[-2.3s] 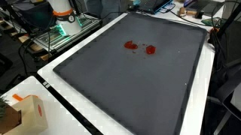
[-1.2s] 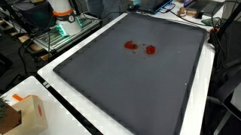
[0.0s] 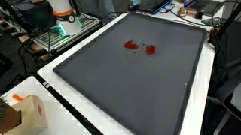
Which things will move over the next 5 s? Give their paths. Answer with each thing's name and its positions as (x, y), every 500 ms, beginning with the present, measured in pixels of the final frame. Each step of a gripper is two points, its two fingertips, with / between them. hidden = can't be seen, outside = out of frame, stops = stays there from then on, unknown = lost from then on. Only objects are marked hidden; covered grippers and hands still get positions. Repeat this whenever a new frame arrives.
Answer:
thin wooden stick: hidden hidden hidden hidden hidden (149, 13) (154, 24) (152, 32) (151, 36) (150, 39) (149, 42)
gripper: outside outside outside outside outside (146, 8)/(148, 6) (151, 20)/(153, 18) (149, 29)/(151, 27) (146, 37)/(148, 35) (145, 39)/(147, 37) (146, 39)/(148, 37)

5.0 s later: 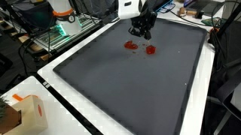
thin wooden stick: (149, 42) (148, 36) (148, 30) (147, 26) (147, 26) (144, 29) (142, 34) (143, 39) (144, 45) (145, 48) (147, 48)
gripper: (146, 39)/(148, 37) (146, 33)/(148, 32) (147, 24)/(149, 23) (147, 19)/(149, 19) (147, 19)/(150, 18) (144, 22)/(147, 22) (144, 27)/(146, 28) (144, 34)/(146, 35) (146, 40)/(148, 41) (148, 42)/(150, 43) (151, 43)/(152, 44)

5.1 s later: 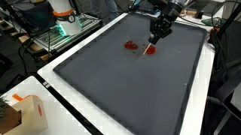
thin wooden stick: (147, 48) (151, 45) (155, 42) (156, 33) (156, 24) (155, 16) (155, 15) (156, 18) (157, 24) (157, 30) (156, 36)
gripper: (151, 43)/(152, 44) (153, 42)/(154, 43) (157, 37)/(159, 37) (160, 28)/(162, 28) (159, 17)/(161, 17) (157, 8)/(159, 8) (156, 7)/(159, 7) (158, 9)/(160, 9) (160, 18)/(161, 17) (157, 26)/(159, 25) (156, 33)/(158, 32)

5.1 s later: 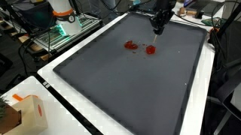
thin wooden stick: (156, 38) (155, 40) (155, 43) (155, 45) (156, 47) (156, 47) (156, 44) (158, 31) (160, 21) (161, 18) (164, 19)
gripper: (156, 34)/(158, 33) (157, 37)/(158, 36) (156, 39)/(158, 39) (157, 42)/(158, 41) (157, 44)/(158, 43) (157, 44)/(158, 43) (157, 41)/(159, 40) (159, 26)/(160, 25) (162, 13)/(163, 12) (162, 11)/(164, 10) (162, 11)/(164, 10)

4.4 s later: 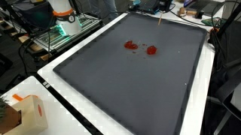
thin wooden stick: (160, 18) (163, 19) (166, 19) hidden hidden hidden hidden hidden hidden hidden hidden
gripper: (162, 11)/(164, 10) (162, 11)/(164, 10) (166, 13)/(167, 12) (169, 20)/(170, 18) (167, 25)/(168, 23) (167, 30)/(168, 28) (165, 34)/(166, 32) (164, 37)/(165, 35) (163, 39)/(164, 37) (163, 39)/(164, 37) (165, 38)/(167, 36)

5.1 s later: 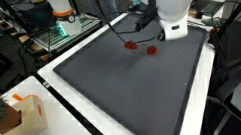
thin wooden stick: hidden hidden (168, 33) (167, 33) (165, 32) (164, 32) (163, 34) (159, 40) (154, 46) (149, 49) (146, 51)
gripper: (166, 37)/(167, 35) (170, 33)/(172, 31) (169, 31)/(171, 29) (168, 30)/(169, 28) (167, 29)/(168, 27) (166, 28)/(168, 26) (166, 28)/(167, 26) (162, 35)/(163, 35) (156, 41)/(158, 41) (151, 43)/(153, 44) (149, 46)/(151, 47)

